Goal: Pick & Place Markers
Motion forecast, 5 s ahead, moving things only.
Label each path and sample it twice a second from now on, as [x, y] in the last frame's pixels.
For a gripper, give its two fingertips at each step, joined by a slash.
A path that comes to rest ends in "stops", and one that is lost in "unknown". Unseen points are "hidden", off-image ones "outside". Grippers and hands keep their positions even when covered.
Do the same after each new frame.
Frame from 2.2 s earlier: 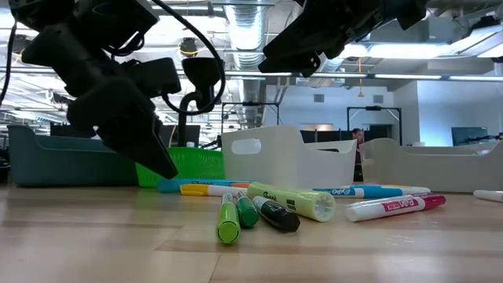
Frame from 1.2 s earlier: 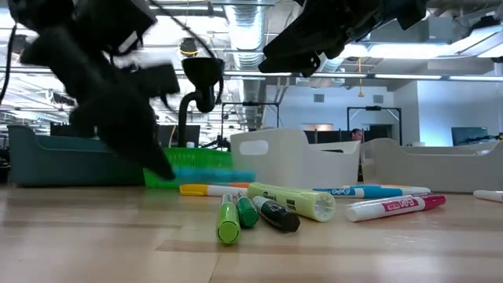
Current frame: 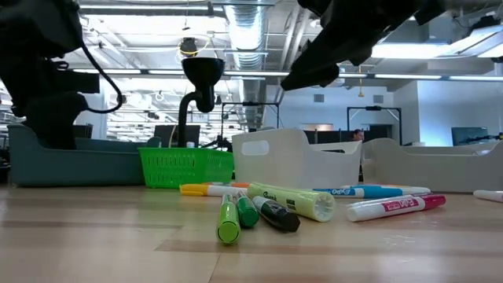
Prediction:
pale yellow highlighter: [291, 200] [291, 200] [291, 200] [303, 198] [300, 146] hidden [269, 13] [255, 16] [250, 19] [248, 16] [199, 47]
lime green marker: [228, 219] [228, 219] [228, 219] [228, 219] [223, 219] [217, 219] [224, 219] [229, 219] stops
purple Expo marker: [391, 204] [391, 204] [391, 204] [396, 203] [400, 203] [401, 202] [397, 201] stops
robot's left gripper: [70, 155]/[74, 158] [126, 102]/[131, 99] [181, 52]/[183, 43] [184, 53]/[187, 45] [184, 53]/[187, 44] [184, 53]/[188, 44] [215, 31]/[216, 21] [246, 35]/[250, 23] [247, 26]/[251, 10] [253, 10]/[255, 0] [255, 11]/[256, 4]
robot's right gripper: [294, 71]/[284, 86] [363, 36]/[344, 57] [303, 120]/[301, 136] [276, 200]/[283, 202] [272, 191]/[274, 192] outside outside outside outside outside outside

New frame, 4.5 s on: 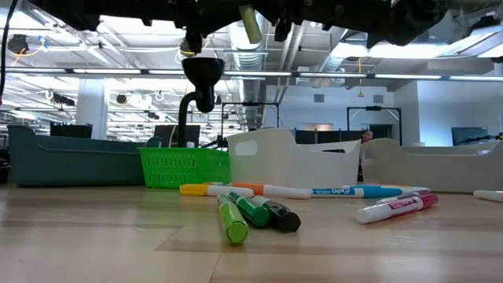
pale yellow highlighter: [248, 16] [199, 47] [151, 78] [103, 109] hidden hidden hidden hidden hidden hidden hidden
orange-capped marker: [271, 190] [271, 190] [271, 190] [271, 190] [271, 190] [271, 190] [271, 190] [271, 190] [262, 191] [255, 191] [251, 191]
blue Expo marker: [352, 193] [352, 193] [352, 193] [352, 193] [352, 193] [352, 193] [352, 193] [352, 193] [347, 193] [330, 195] [320, 197]
robot's left gripper: [253, 10]/[255, 0] [255, 11]/[256, 4] [204, 60]/[206, 57] [106, 120]/[109, 119] [82, 159]/[86, 162] [139, 99]/[144, 94] [192, 50]/[187, 37] [213, 123]/[212, 119] [212, 150]/[211, 150] [214, 143]/[214, 141] [214, 143]/[214, 141]
robot's right gripper: outside outside outside outside outside outside [287, 40]/[275, 66] [307, 149]/[297, 156] [282, 195]/[280, 193] [276, 197]/[276, 195] [275, 174]/[275, 174]

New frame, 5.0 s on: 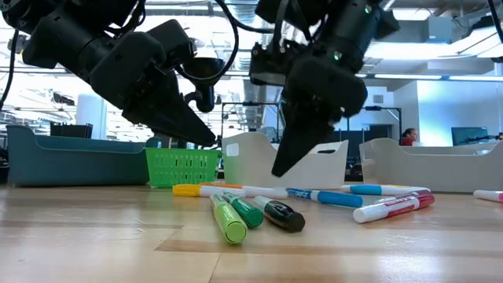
lime green marker: [228, 219] [231, 219] [232, 219] [207, 219] [168, 223] [159, 224] [157, 225] [154, 225] [163, 224] [128, 222] [62, 219]
dark green marker: [243, 209] [243, 209] [243, 209] [231, 217] [208, 220] [207, 220] [212, 219] [217, 218] [235, 216] [215, 216] [167, 218]
yellow-capped marker: [209, 191] [209, 191] [209, 191] [191, 195] [186, 197] [186, 197] [186, 197] [186, 197] [187, 197] [197, 174] [211, 136]
orange-capped marker: [251, 191] [251, 191] [251, 191] [257, 150] [220, 100] hidden hidden hidden hidden hidden hidden
blue Expo marker: [320, 197] [324, 196] [332, 195] [334, 195] [330, 196] stops
white bin: [284, 163] [284, 163] [284, 163] [284, 163] [284, 163] [290, 163] [297, 163] [304, 163] stops
robot's left gripper: [214, 143]/[214, 141] [204, 150]/[201, 148] [201, 153]/[198, 152] [201, 153]/[199, 151] [198, 155]/[194, 150] [173, 86]/[167, 77] [152, 102]/[146, 94] [162, 103]/[157, 94] [199, 135]/[189, 127] [190, 200]/[182, 205] [200, 173]/[200, 174]
robot's right gripper: [275, 174]/[275, 174] [265, 146]/[266, 146] [262, 200]/[264, 195] [274, 177]/[274, 177] [226, 81]/[227, 82] [201, 129]/[201, 129] [194, 155]/[195, 154] [236, 77]/[236, 80] [334, 41]/[327, 48] [360, 15]/[351, 24] [358, 9]/[349, 19]

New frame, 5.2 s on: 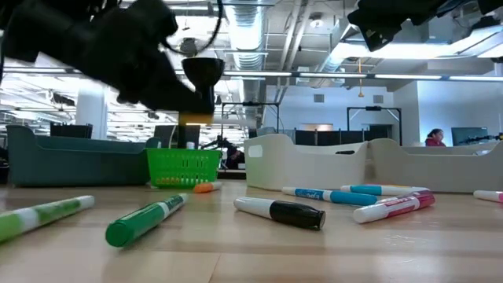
lime green marker: [35, 218] [23, 212] [11, 207] [3, 203] stops
dark green marker: [148, 219] [159, 220] [171, 220] [187, 221] [224, 220] [248, 220] [258, 218] [265, 218] stops
yellow-capped marker: [217, 120] [203, 142] [190, 164] [179, 181] [179, 181] [180, 181] [180, 181] [181, 181] hidden [191, 179] [191, 179]
orange-capped marker: [208, 186] [208, 186] [208, 186] [208, 186] [208, 186] [208, 186] [208, 186] [207, 186] [205, 170] [198, 145] [186, 142]
green basket: [183, 167] [183, 167] [183, 167] [183, 167] [183, 167] [184, 168] [184, 168] [189, 168] [195, 168] stops
robot's left gripper: [215, 114]/[215, 114] [193, 127]/[193, 127] [192, 147]/[195, 146] [208, 77]/[208, 66] [217, 142]/[223, 138] [217, 165]/[226, 163] [204, 174]/[213, 173] [202, 186]/[211, 185] [205, 189]/[207, 189] [215, 107]/[217, 106] [196, 150]/[199, 150]
robot's right gripper: [358, 9]/[349, 19] [358, 9]/[349, 19] [358, 9]/[349, 19] [357, 8]/[349, 18] [354, 0]/[346, 11] stops

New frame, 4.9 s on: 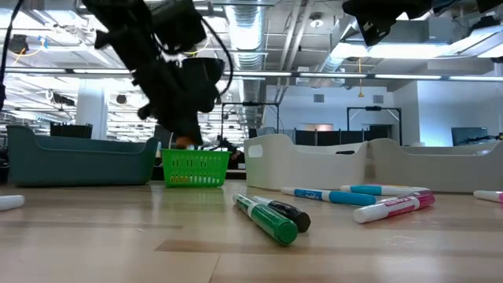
turquoise-capped marker: [385, 190] [385, 190] [385, 190] [385, 190] [385, 190] [385, 191] [383, 192] [380, 192] [380, 193] [380, 193] [375, 182]
pink Expo marker: [394, 208] [394, 208] [394, 208] [394, 208] [394, 208] [400, 209] [412, 209] stops
purple Expo marker: [397, 201] [397, 201] [397, 201] [397, 201] [397, 201] [402, 202] [409, 202] [406, 201] stops
white bin: [305, 164] [305, 164] [305, 164] [305, 164] [305, 164] [301, 164] [295, 164] [295, 164] [295, 164] [292, 164] [281, 164]
robot's left gripper: [198, 142]/[201, 142] [194, 154]/[200, 155] [223, 79]/[228, 75] [225, 58]/[229, 53] stops
robot's right gripper: outside/[344, 8] [356, 1]/[347, 12] [329, 55]/[319, 70] [383, 166]/[377, 166] [378, 199]/[376, 195] [387, 190]/[383, 190] [374, 190]/[370, 190] [369, 180]/[363, 180] [374, 188]/[367, 186] [376, 190]/[370, 188] [384, 205]/[378, 203]

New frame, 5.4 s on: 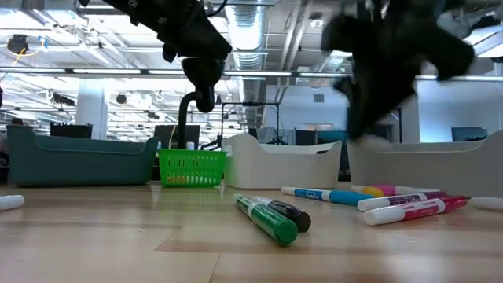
turquoise-capped marker: [354, 140] [235, 81] [191, 104] hidden hidden hidden hidden hidden hidden hidden hidden
robot's left gripper: [226, 56]/[230, 51] outside outside stops
robot's right gripper: [352, 144]/[349, 144] [217, 48]/[219, 49] [189, 137]/[192, 137] [187, 159]/[192, 157] [273, 51]/[273, 54] [393, 98]/[390, 103] [418, 173]/[418, 173] [408, 179]/[408, 179] [410, 166]/[410, 166] [423, 204]/[419, 196] [406, 176]/[406, 176]

